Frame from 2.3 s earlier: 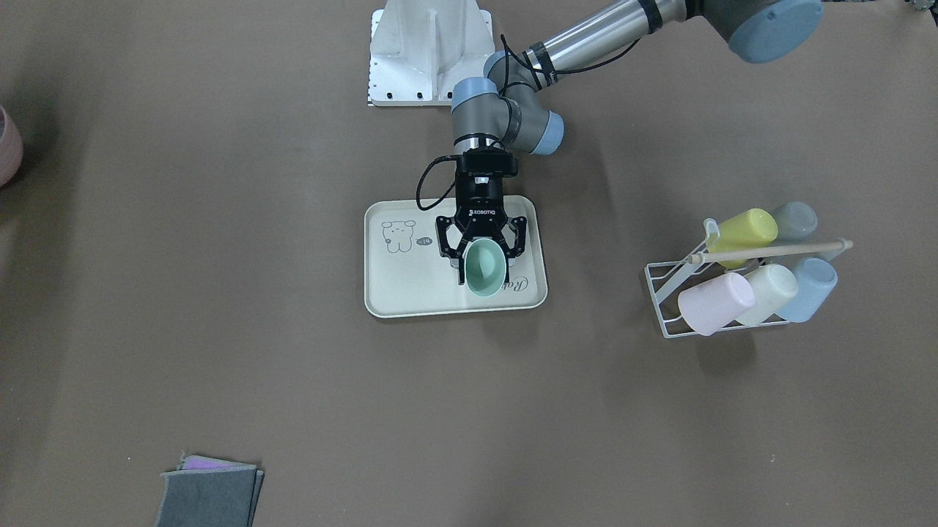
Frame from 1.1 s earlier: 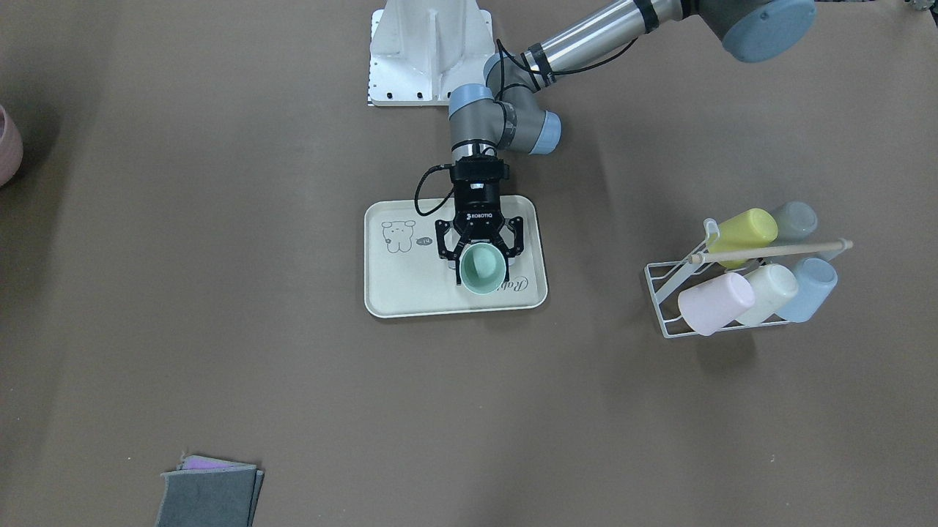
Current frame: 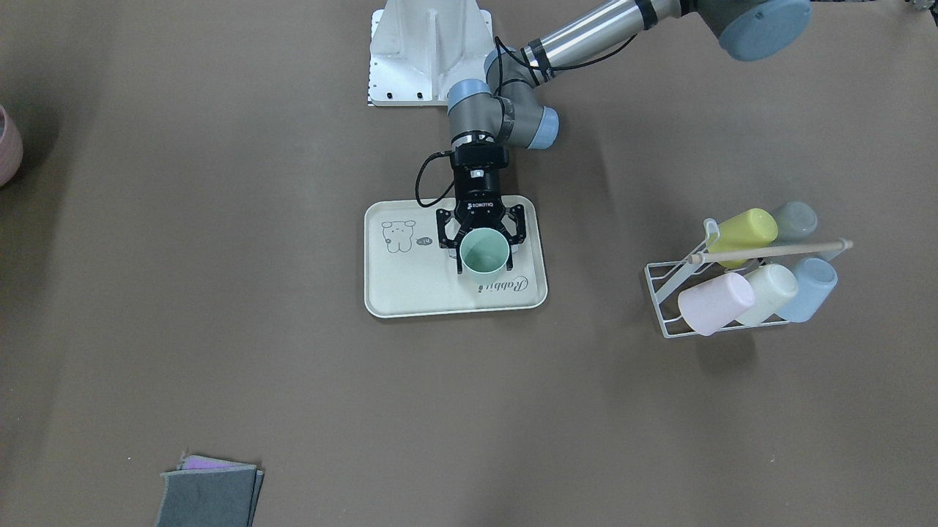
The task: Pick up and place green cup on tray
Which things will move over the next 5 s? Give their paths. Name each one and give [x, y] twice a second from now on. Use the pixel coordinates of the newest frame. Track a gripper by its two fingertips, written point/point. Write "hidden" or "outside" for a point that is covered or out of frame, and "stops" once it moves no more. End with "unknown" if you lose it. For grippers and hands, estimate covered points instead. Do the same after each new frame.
robot's left gripper: [508, 269]/[462, 272] [506, 265]/[461, 268] [505, 264]/[459, 267] [508, 261]/[457, 264] [506, 257]/[453, 258] [521, 248]/[467, 249] [547, 229]/[492, 226] [625, 196]/[568, 192] [714, 168]/[657, 162] [782, 140]/[721, 131] [815, 129]/[751, 118]

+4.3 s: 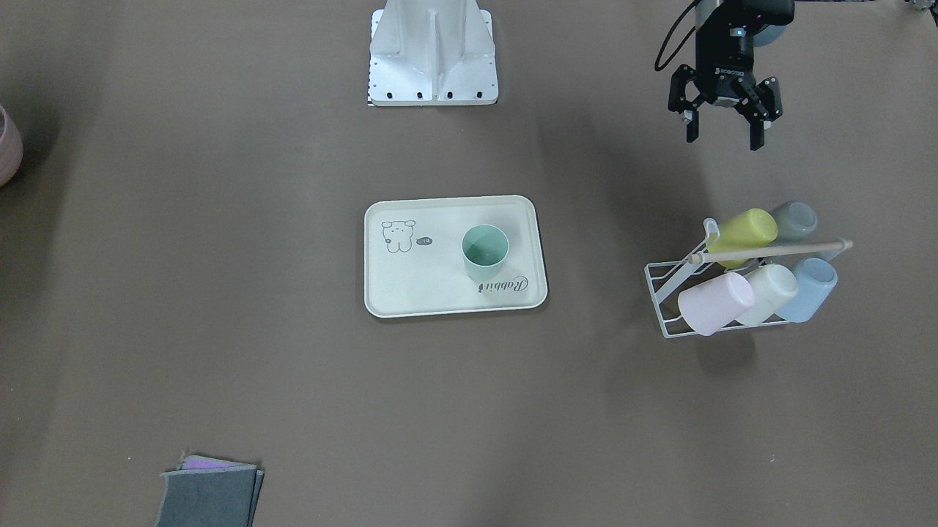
robot's left gripper: [760, 147]/[699, 139] [808, 131]/[745, 120] [825, 130]/[761, 118] [854, 139]/[789, 132] [879, 150]/[817, 146] [905, 182]/[847, 181] [910, 221]/[856, 217] [904, 254]/[859, 248] [927, 270]/[889, 269] outside/[930, 280] outside/[932, 278]

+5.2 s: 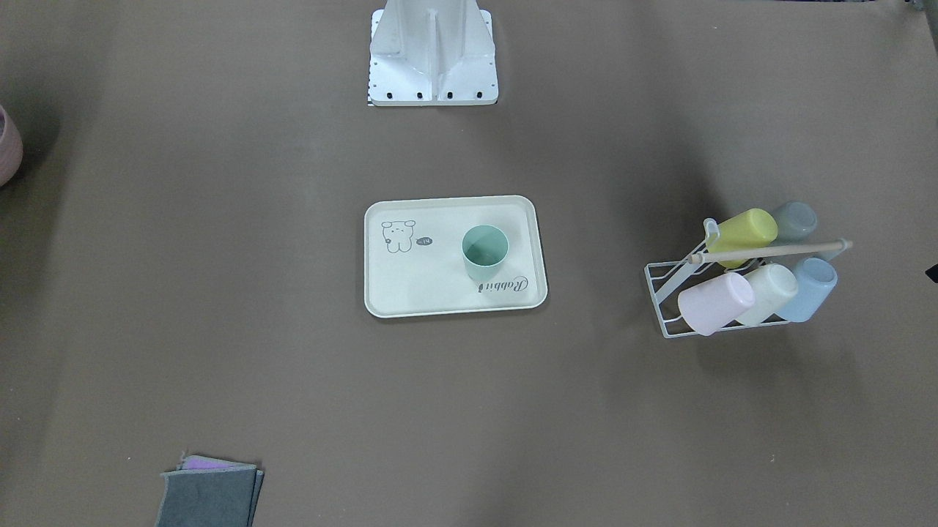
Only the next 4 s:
robot's left gripper: outside/[930, 278] outside outside outside outside outside stops

